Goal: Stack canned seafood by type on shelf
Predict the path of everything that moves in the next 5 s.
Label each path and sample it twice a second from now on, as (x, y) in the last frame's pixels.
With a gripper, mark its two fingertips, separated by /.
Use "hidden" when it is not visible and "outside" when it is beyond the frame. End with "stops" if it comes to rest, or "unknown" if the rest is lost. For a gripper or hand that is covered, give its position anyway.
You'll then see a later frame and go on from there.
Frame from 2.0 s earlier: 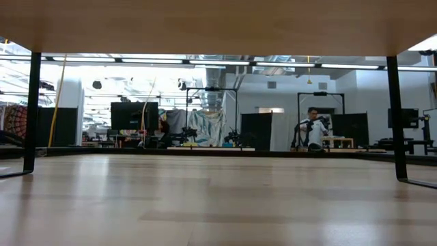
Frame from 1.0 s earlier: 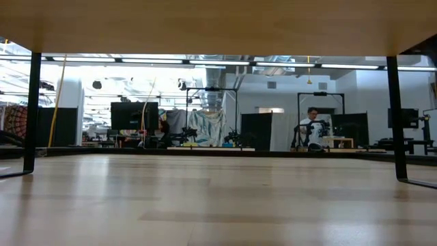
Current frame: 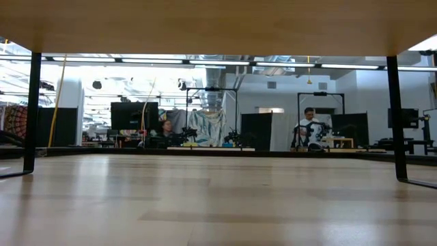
blue tuna can: hidden hidden (330, 156) (329, 156) (329, 156) (307, 156) (272, 154) (267, 154) (249, 154) stops
left gripper: outside outside outside (178, 80)/(179, 77) (197, 118)/(200, 115) (219, 130)/(221, 127) (221, 131)/(224, 128) (226, 126)/(229, 124) (222, 129)/(224, 127) (199, 145)/(202, 143) (230, 120)/(233, 117)
right gripper: outside outside (380, 98)/(373, 90) (361, 120)/(358, 117) (364, 139)/(360, 136) (333, 151)/(330, 149) (296, 149)/(293, 147) (296, 148)/(293, 146) (270, 153)/(268, 150) (267, 145)/(265, 143) (262, 144)/(260, 142)

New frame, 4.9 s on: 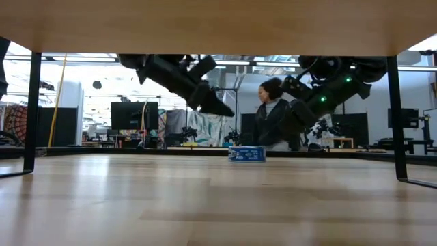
blue tuna can: (247, 154) (247, 154) (246, 154) (233, 144) (227, 138) (230, 142) stops
left gripper: (232, 116)/(234, 113) (224, 133)/(226, 131) (219, 152)/(222, 150) (221, 161)/(224, 159) (219, 161)/(222, 158) (218, 161)/(220, 158) (216, 161)/(219, 159) (217, 161)/(219, 159) (217, 162)/(219, 159) (216, 162)/(218, 159) (215, 158)/(218, 156)
right gripper: (261, 143)/(259, 141) (267, 148)/(264, 146) (267, 156)/(265, 154) (243, 141)/(241, 138) (228, 121)/(227, 117) (228, 116)/(226, 113) (225, 113)/(223, 110) (221, 123)/(224, 121) (223, 128)/(227, 126) (226, 136)/(232, 134) (228, 145)/(235, 142)

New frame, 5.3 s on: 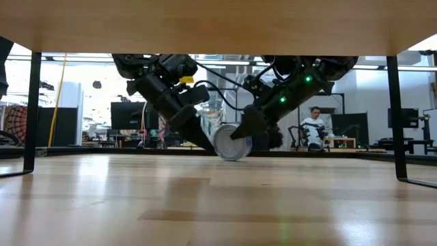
blue tuna can: (232, 141) (236, 124) (255, 82) hidden hidden hidden hidden hidden hidden hidden hidden
left gripper: (214, 153)/(216, 151) (205, 154)/(208, 152) (197, 119)/(200, 116) (191, 87)/(193, 84) outside outside outside outside (192, 56)/(192, 53) stops
right gripper: (231, 137)/(237, 135) (238, 118)/(243, 118) (257, 77)/(262, 77) outside outside outside outside outside outside outside outside

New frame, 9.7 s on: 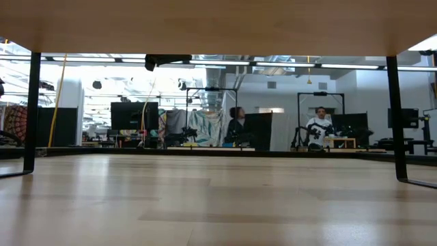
left gripper: (191, 57)/(191, 55) (191, 57)/(191, 55) (191, 57)/(191, 55) outside outside outside (157, 79)/(163, 63) (157, 73)/(161, 57) (153, 75)/(155, 58) (144, 76)/(143, 58) (131, 81)/(127, 63)

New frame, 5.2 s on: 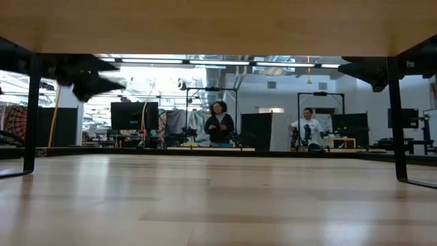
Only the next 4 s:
left gripper: (125, 87)/(119, 69) (122, 73)/(113, 56) stops

